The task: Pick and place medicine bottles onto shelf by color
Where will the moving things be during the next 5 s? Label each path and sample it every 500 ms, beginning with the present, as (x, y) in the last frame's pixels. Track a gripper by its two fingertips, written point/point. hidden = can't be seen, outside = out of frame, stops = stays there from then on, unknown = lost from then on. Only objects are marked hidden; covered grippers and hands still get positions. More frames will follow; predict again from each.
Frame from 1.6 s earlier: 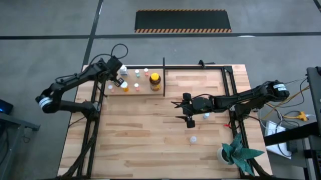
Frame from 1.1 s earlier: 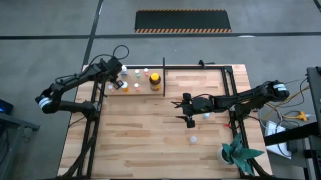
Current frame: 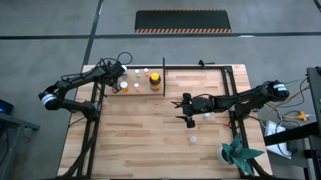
robot's left gripper: (111, 79)/(111, 79) (112, 78)/(112, 78) (113, 76)/(113, 76) (109, 75)/(109, 75) (111, 76)/(111, 76) (111, 75)/(111, 75) (109, 73)/(109, 73) (127, 81)/(127, 81) (147, 116)/(147, 116) (151, 126)/(151, 126) (151, 126)/(151, 126)
robot's right gripper: (174, 116)/(174, 108) (174, 116)/(174, 108) (174, 116)/(174, 108) (174, 116)/(174, 108) (174, 116)/(174, 108) (174, 116)/(174, 108) (174, 116)/(174, 108) (174, 116)/(174, 108) (178, 125)/(177, 118) (190, 137)/(189, 130) (196, 139)/(195, 132)

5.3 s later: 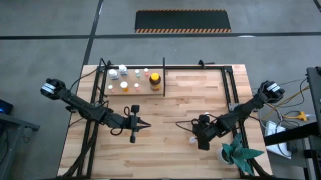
small pale lavender bottle: (193, 140) (190, 141) (190, 141) (190, 142) (188, 139) (186, 136) hidden hidden (187, 136) stops
robot's left gripper: (151, 126)/(151, 126) (151, 126)/(151, 126) (151, 125)/(151, 125) (151, 125)/(151, 125) (147, 122)/(147, 122) (136, 115)/(136, 115) stops
robot's right gripper: (195, 141)/(195, 133) (194, 142)/(194, 135) (191, 147)/(190, 139) (189, 148)/(188, 142) (188, 147)/(187, 142) (178, 131)/(178, 128) (183, 134)/(182, 128) (185, 140)/(184, 131) (184, 141)/(183, 132) stops

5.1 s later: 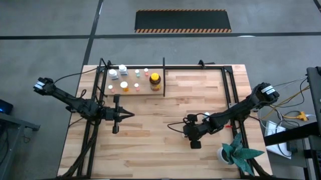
small pale lavender bottle: (185, 135) hidden hidden hidden hidden hidden hidden hidden hidden (142, 89) (142, 89)
robot's left gripper: (134, 115)/(134, 115) (129, 106)/(129, 106) (124, 96)/(124, 96) (124, 96)/(124, 96) (123, 96)/(123, 96) (123, 96)/(123, 96) (123, 96)/(123, 96) (123, 96)/(123, 96) (123, 96)/(123, 96) (126, 97)/(126, 97) (140, 93)/(140, 93)
robot's right gripper: (183, 138)/(183, 134) (173, 127)/(172, 122) (152, 109)/(151, 104) (141, 92)/(140, 87) (142, 88)/(142, 84) (142, 89)/(142, 85) (142, 90)/(141, 85) (141, 91)/(141, 85) (142, 91)/(141, 85) (153, 98)/(152, 94) (170, 117)/(170, 116)

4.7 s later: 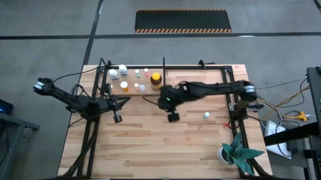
robot's left gripper: (131, 98)/(131, 98) (136, 87)/(136, 87) (119, 82)/(119, 82) (116, 78)/(116, 78) (113, 74)/(113, 74) (112, 72)/(112, 72) (112, 71)/(112, 71) (111, 71)/(111, 71) (111, 70)/(111, 70) (111, 72)/(111, 72) (111, 73)/(111, 73)
robot's right gripper: (161, 108)/(160, 106) (173, 117)/(173, 117) stops

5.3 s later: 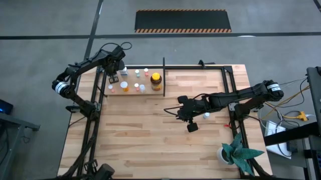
robot's left gripper: (111, 72)/(111, 72) (109, 68)/(109, 68) (110, 66)/(110, 66) (111, 68)/(111, 68) (111, 67)/(111, 67) (109, 66)/(109, 66) (120, 67)/(120, 67) (142, 87)/(142, 87) (143, 98)/(143, 98) stops
robot's right gripper: (175, 119)/(175, 118) (175, 119)/(175, 118) (175, 118)/(174, 118) (175, 118)/(175, 118) (175, 118)/(175, 118) (175, 118)/(175, 118) (174, 118)/(174, 118) (184, 119)/(185, 116) (203, 119)/(207, 113) (203, 119)/(207, 113) (203, 119)/(205, 115)

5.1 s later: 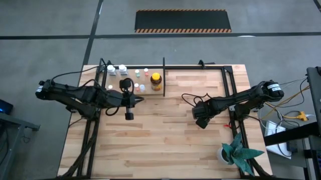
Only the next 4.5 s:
small teal bottle with white cap: hidden hidden (172, 118) (162, 113) (153, 98) (145, 79) (141, 75) (145, 85) (154, 110) (157, 113)
robot's left gripper: (144, 98)/(144, 98) (144, 98)/(144, 98) (144, 101)/(144, 101) (148, 106)/(148, 106) (142, 99)/(142, 99) (131, 86)/(131, 86) (130, 87)/(130, 87) (132, 88)/(132, 88) (139, 95)/(140, 99) (138, 97)/(139, 102)
robot's right gripper: (203, 118)/(205, 115) (195, 119)/(197, 116) (176, 119)/(176, 115) (161, 117)/(161, 113) (153, 102)/(153, 98) (147, 77)/(148, 73) (142, 73)/(143, 70) (142, 77)/(142, 74) (157, 111)/(155, 108) (156, 115)/(156, 112)

